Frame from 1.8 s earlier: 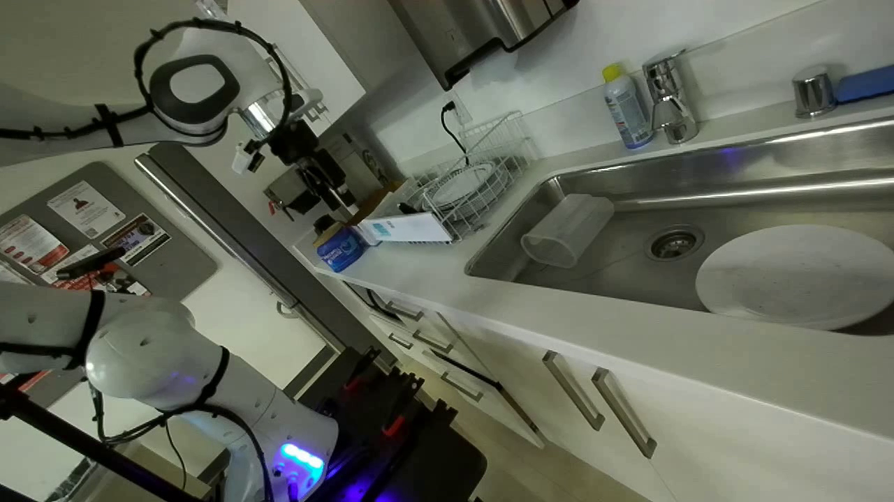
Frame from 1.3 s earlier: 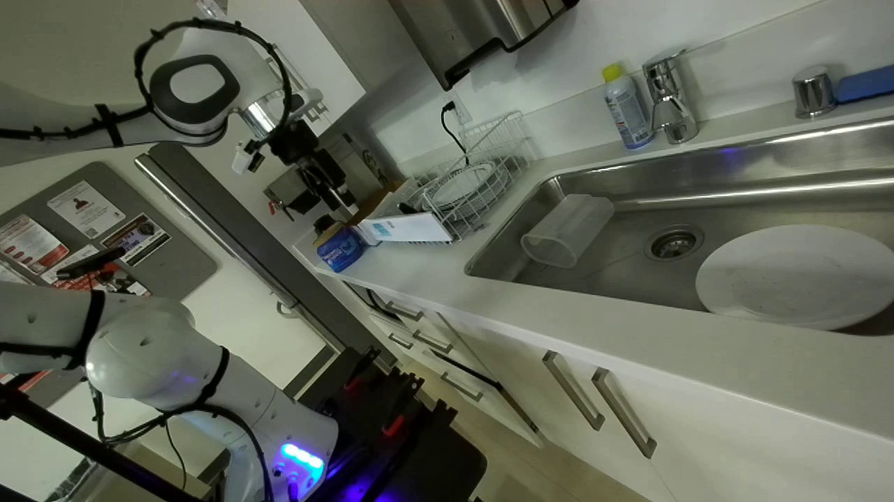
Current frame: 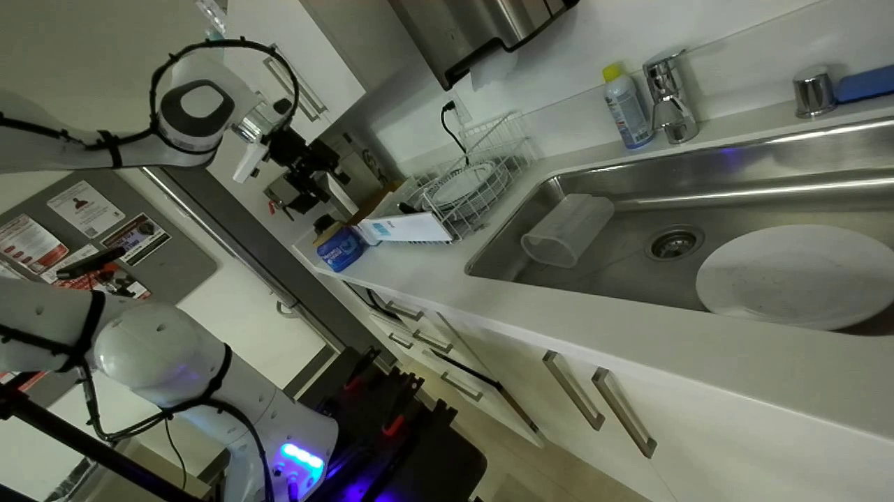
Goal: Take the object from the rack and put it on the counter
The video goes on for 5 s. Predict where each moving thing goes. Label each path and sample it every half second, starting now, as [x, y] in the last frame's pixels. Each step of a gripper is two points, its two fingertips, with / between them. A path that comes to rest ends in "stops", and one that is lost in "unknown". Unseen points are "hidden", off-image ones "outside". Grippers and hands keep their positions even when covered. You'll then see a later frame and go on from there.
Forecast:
gripper: [348, 182]/[329, 199] [347, 183]/[328, 200] [354, 173]/[335, 199] [356, 164]/[339, 192] [359, 168]/[344, 196] [366, 178]/[353, 205] [382, 197]/[370, 222] [393, 188]/[383, 214] [402, 185]/[393, 210] [409, 190]/[403, 208] [412, 197]/[410, 203]

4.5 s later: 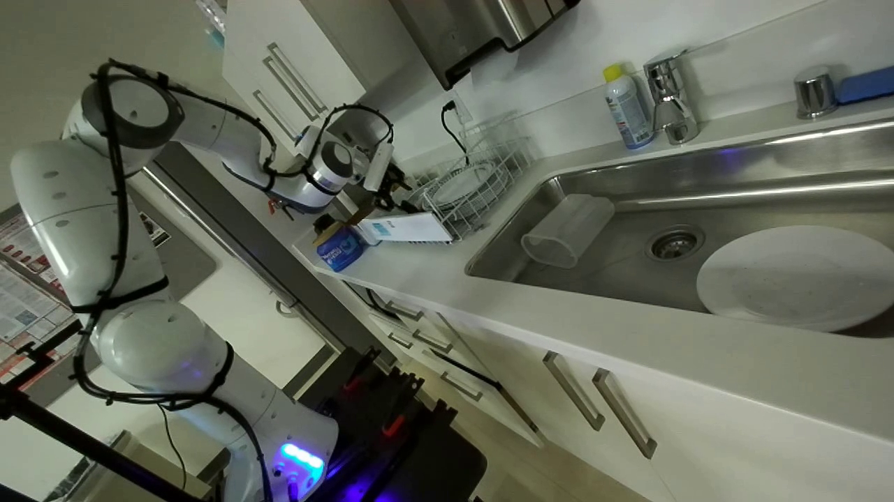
small black utensil: [412, 212] [415, 210] [418, 208] [388, 199] [355, 204] [349, 220] [359, 237] [369, 244] [380, 248] [390, 252] [401, 250]
gripper: [409, 189]/[403, 209] [412, 197]/[410, 203] [409, 193]/[406, 199] [371, 181]/[369, 188] [338, 187]/[336, 194] [329, 209]/[326, 215] [348, 219]/[344, 226] [361, 228]/[356, 234] [372, 233]/[368, 238] [387, 239]/[382, 243] [406, 247]/[401, 251]

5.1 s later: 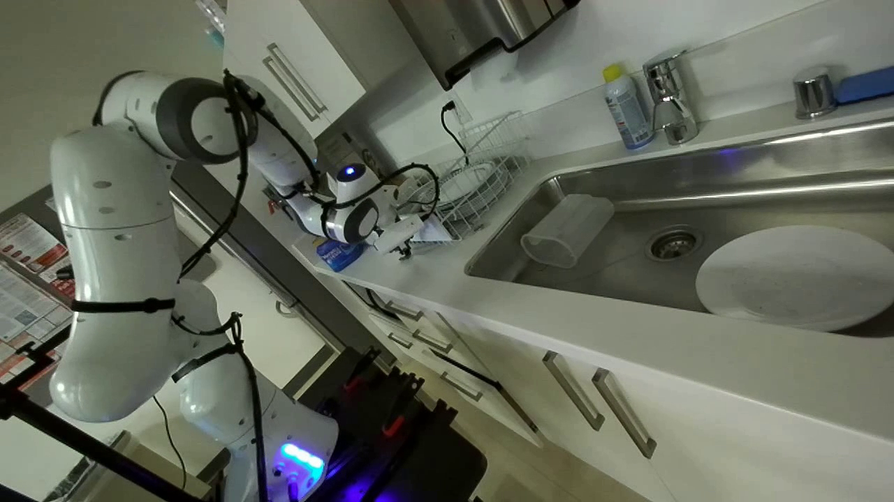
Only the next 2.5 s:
gripper: [408, 248]/[403, 252] [410, 251]/[405, 255] [409, 243]/[393, 254] [390, 228]/[369, 247] [378, 208]/[359, 230] [394, 196]/[376, 219]

